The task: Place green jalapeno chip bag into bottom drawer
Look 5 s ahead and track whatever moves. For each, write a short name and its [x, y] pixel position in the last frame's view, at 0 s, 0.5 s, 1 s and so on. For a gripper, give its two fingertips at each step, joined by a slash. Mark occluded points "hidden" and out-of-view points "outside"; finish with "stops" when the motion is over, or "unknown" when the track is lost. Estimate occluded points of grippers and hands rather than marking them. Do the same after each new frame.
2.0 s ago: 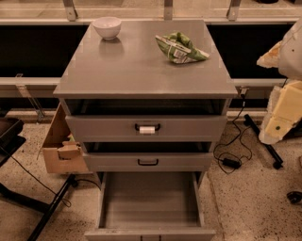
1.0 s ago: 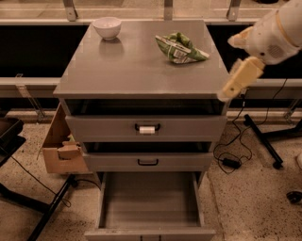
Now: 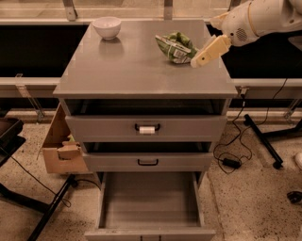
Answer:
green jalapeno chip bag: [180, 48] [180, 48] [180, 48] [180, 48] [180, 48] [180, 47] [181, 44] [206, 35] [228, 54] [249, 86] [270, 118]
robot gripper: [194, 64]/[197, 57] [185, 61]/[188, 53] [176, 57]/[178, 48] [171, 62]/[174, 49] [172, 58]/[174, 49] [175, 52]/[176, 48] [178, 46]/[179, 42] [202, 36]/[203, 32] [224, 54]/[225, 50] [246, 86]/[248, 80] [268, 118]/[270, 111]

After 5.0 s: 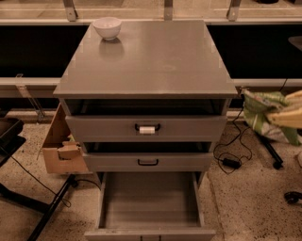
green jalapeno chip bag: [270, 118] [260, 153] [243, 177] [236, 178] [218, 181] [191, 191] [169, 200] [157, 203] [145, 206] [138, 205] [135, 205]
robot gripper: [268, 118]/[270, 111] [257, 154]/[259, 148] [241, 177]/[244, 173] [234, 178]/[237, 174] [215, 182]/[217, 178] [189, 189]/[191, 186] [166, 198]/[168, 194] [154, 200]/[156, 197] [142, 203]/[144, 200] [135, 203]/[136, 200] [132, 203]/[134, 200]

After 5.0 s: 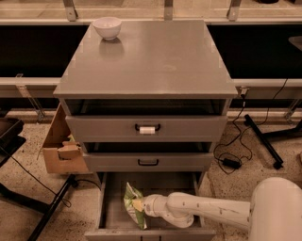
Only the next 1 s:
green jalapeno chip bag: [135, 205] [133, 209] [129, 217]
robot gripper: [132, 203]/[134, 200] [129, 204]/[132, 201] [123, 207]/[129, 204]

